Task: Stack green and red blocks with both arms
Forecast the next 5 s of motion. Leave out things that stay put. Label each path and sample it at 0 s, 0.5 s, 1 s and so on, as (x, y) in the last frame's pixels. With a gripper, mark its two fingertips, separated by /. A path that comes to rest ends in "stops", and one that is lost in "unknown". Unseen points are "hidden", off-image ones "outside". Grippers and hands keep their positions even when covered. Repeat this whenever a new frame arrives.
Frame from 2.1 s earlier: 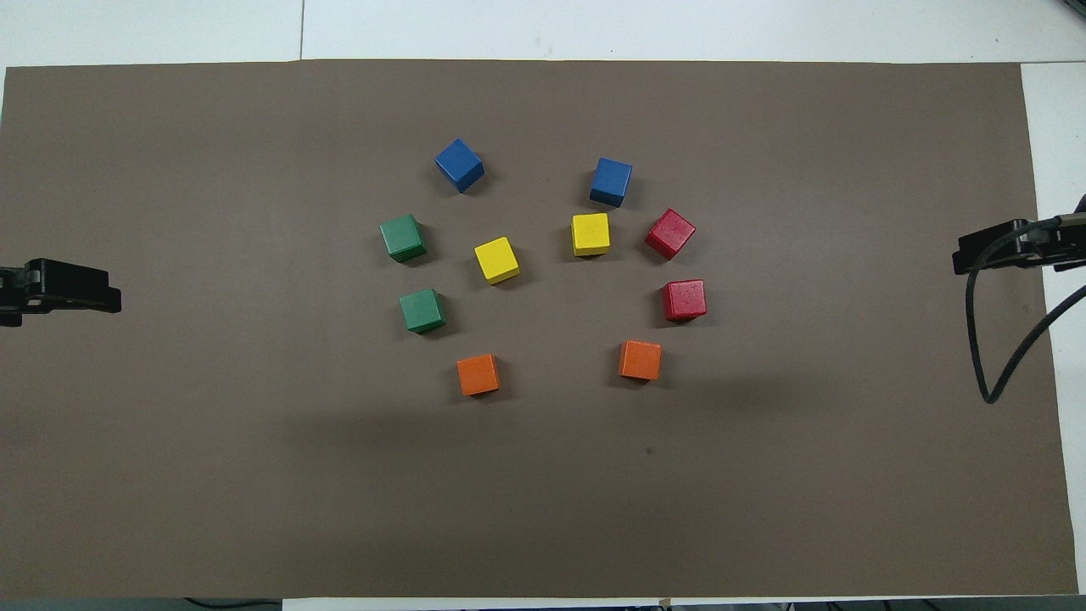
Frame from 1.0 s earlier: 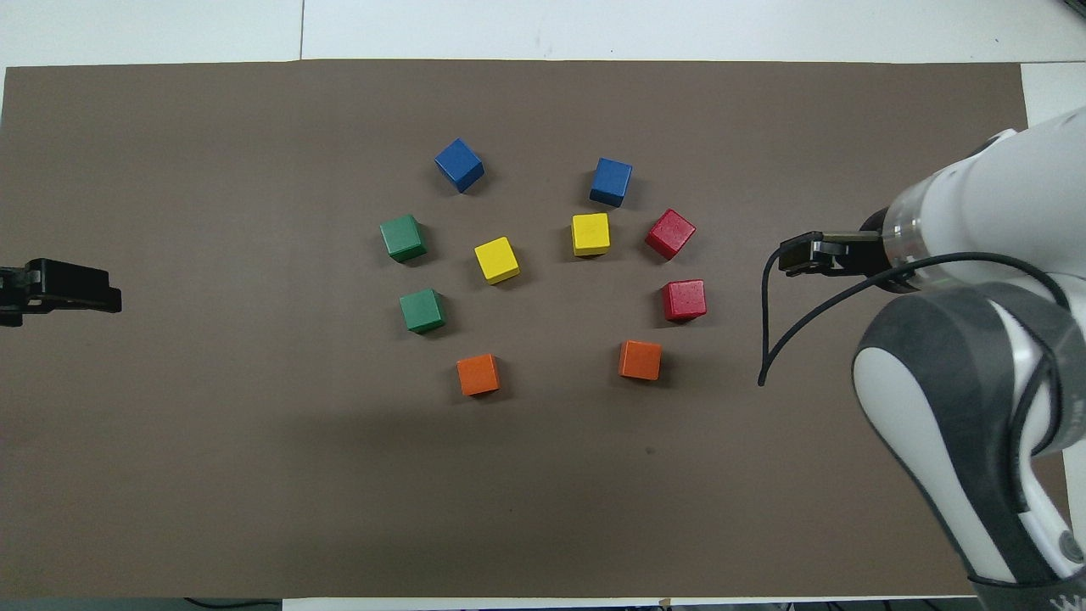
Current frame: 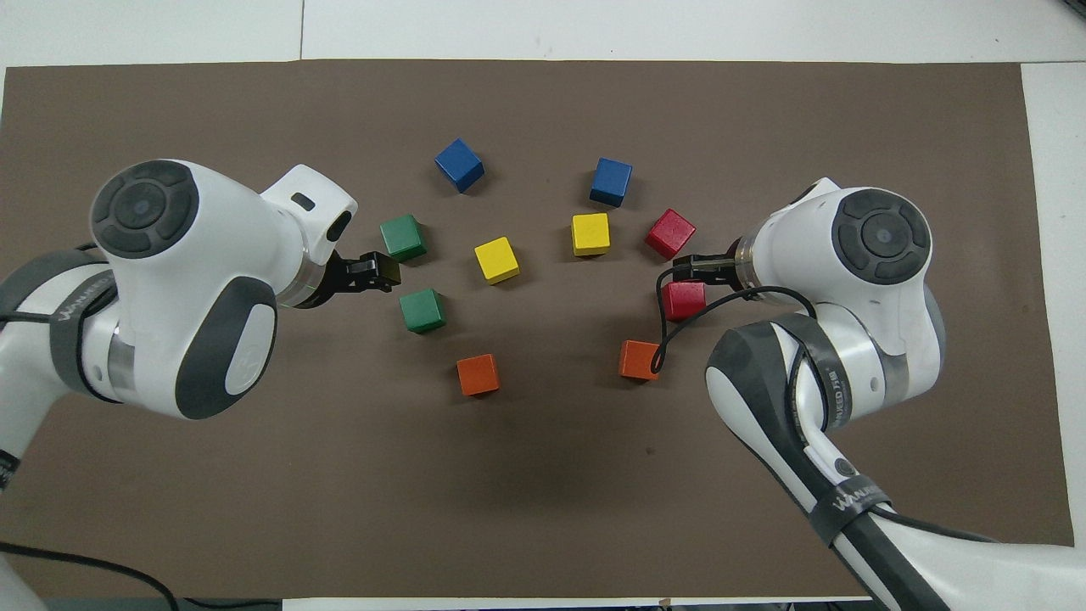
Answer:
green block: (423, 311) (423, 311) (423, 311) (423, 311) (422, 311) (374, 305) (215, 287) (138, 315) (146, 319) stops
red block: (684, 300) (684, 300) (684, 300) (684, 300) (684, 300) (684, 300) (685, 300) (735, 272) (873, 225) (878, 242) (874, 249)
robot's left gripper: (384, 280)/(315, 293) (419, 279)/(357, 298) (442, 285)/(385, 306) (447, 280)/(394, 305) (441, 287)/(401, 302) (419, 281)/(387, 292) (235, 266)/(198, 272) (158, 300)/(123, 302) (167, 302)/(133, 303) (166, 304)/(129, 304) (168, 273)/(105, 275)
robot's right gripper: (754, 274)/(689, 273) (734, 277)/(672, 277) (732, 291)/(671, 291) (729, 303)/(669, 304) (724, 304)/(664, 306) (722, 306)/(663, 307) (718, 307)/(661, 308) (737, 278)/(701, 280) (908, 232)/(871, 237) (896, 250)/(861, 254) (892, 255)/(858, 259)

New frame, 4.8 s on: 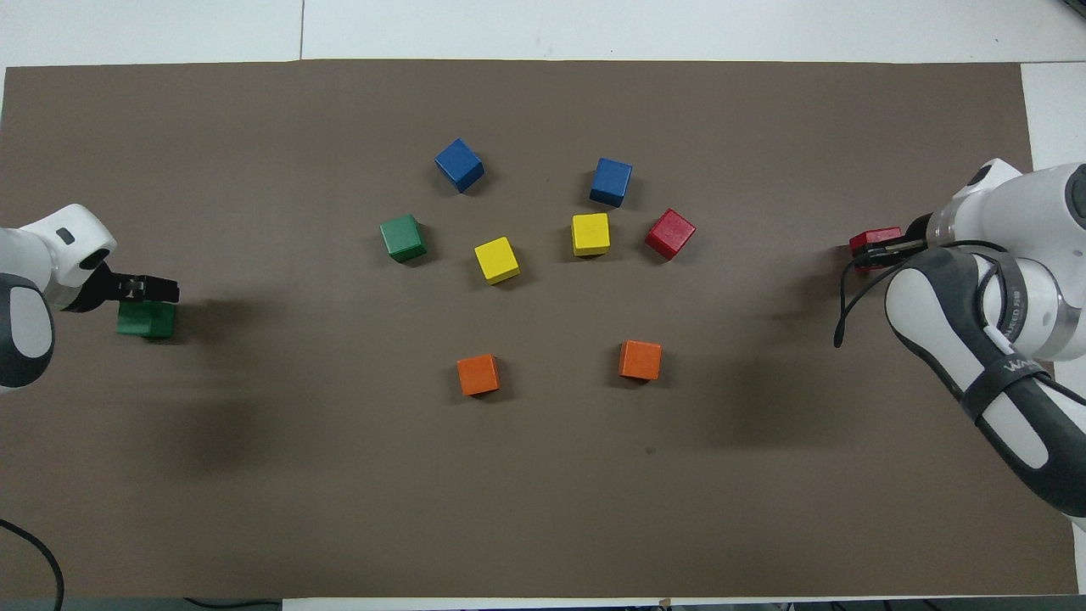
green block: (402, 238) (402, 238) (402, 238) (402, 238) (402, 238) (403, 242) (329, 231) (192, 253) (114, 285) (114, 296) (117, 304)
robot's left gripper: (170, 292)/(109, 292) (246, 218)/(180, 234) (381, 207)/(320, 232) (411, 206)/(355, 232) (419, 213)/(365, 238) (419, 232)/(388, 245) (366, 213)/(333, 226) (203, 241)/(163, 246) (131, 279)/(93, 278) (131, 292)/(94, 288) (135, 302)/(98, 299)
robot's right gripper: (894, 255)/(859, 259) (888, 256)/(853, 260) (892, 257)/(848, 262) (924, 244)/(862, 252) (844, 205)/(770, 208) (736, 197)/(672, 227) (705, 199)/(650, 233) (698, 202)/(644, 233) (695, 202)/(642, 232) (698, 202)/(646, 231) (692, 210)/(641, 238)

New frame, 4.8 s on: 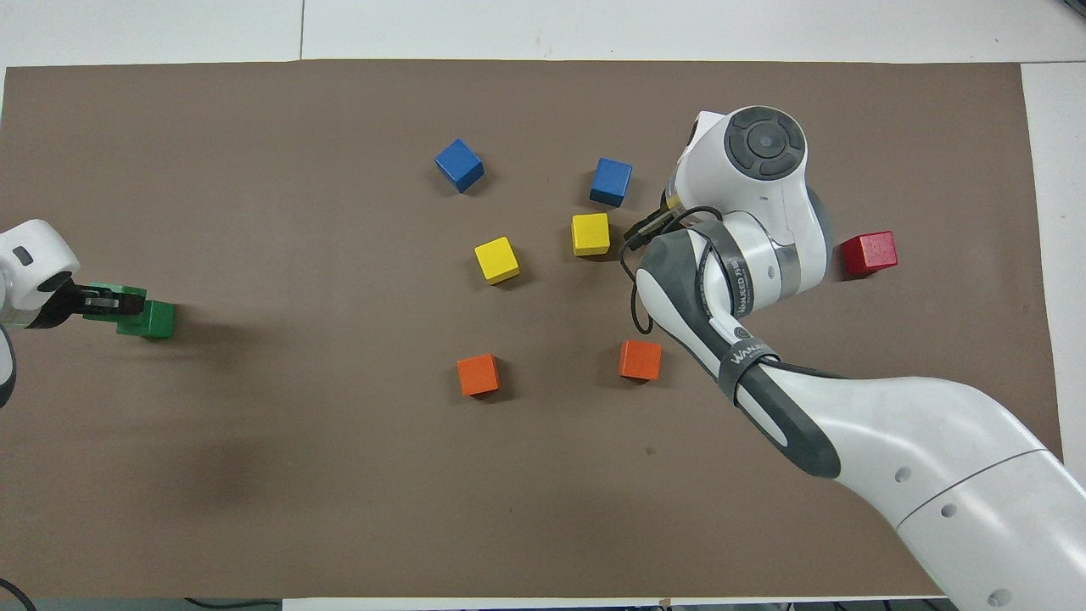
red block: hidden hidden hidden (829, 205) (921, 226) (890, 231) stops
robot's left gripper: (134, 301)/(97, 298) (138, 304)/(102, 301) (146, 307)/(90, 301) (120, 291)/(54, 283) (82, 258)/(6, 256) (89, 262)/(3, 272) (79, 265)/outside (67, 264)/outside (57, 257)/outside (86, 254)/outside (89, 260)/outside
robot's right gripper: (693, 207)/(642, 236) (692, 217)/(642, 245) (688, 228)/(659, 244) (875, 190)/(837, 199) (945, 233)/(909, 235) (905, 231)/(869, 232) (901, 231)/(865, 233) stops

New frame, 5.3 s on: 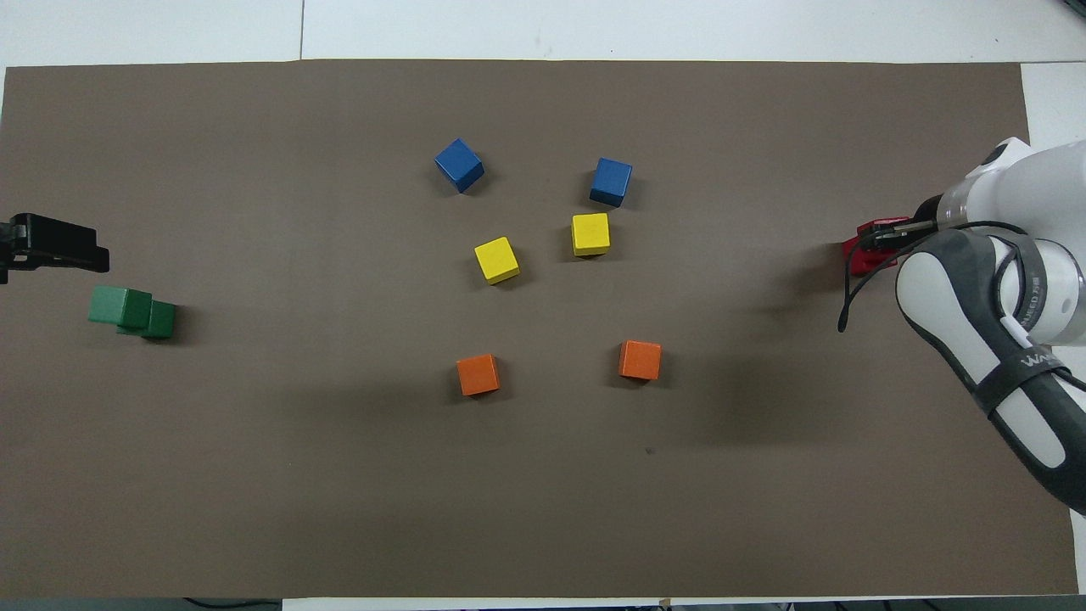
robot's right gripper: (901, 240)/(865, 243) (901, 244)/(866, 247) (902, 244)/(865, 248) (919, 243)/(857, 249) (949, 213)/(879, 221) (1008, 241)/(922, 247) (1023, 249)/(934, 251) (1033, 242)/(940, 245) (1025, 241)/(930, 246) (1043, 240)/(945, 245) (1037, 248)/(941, 252)

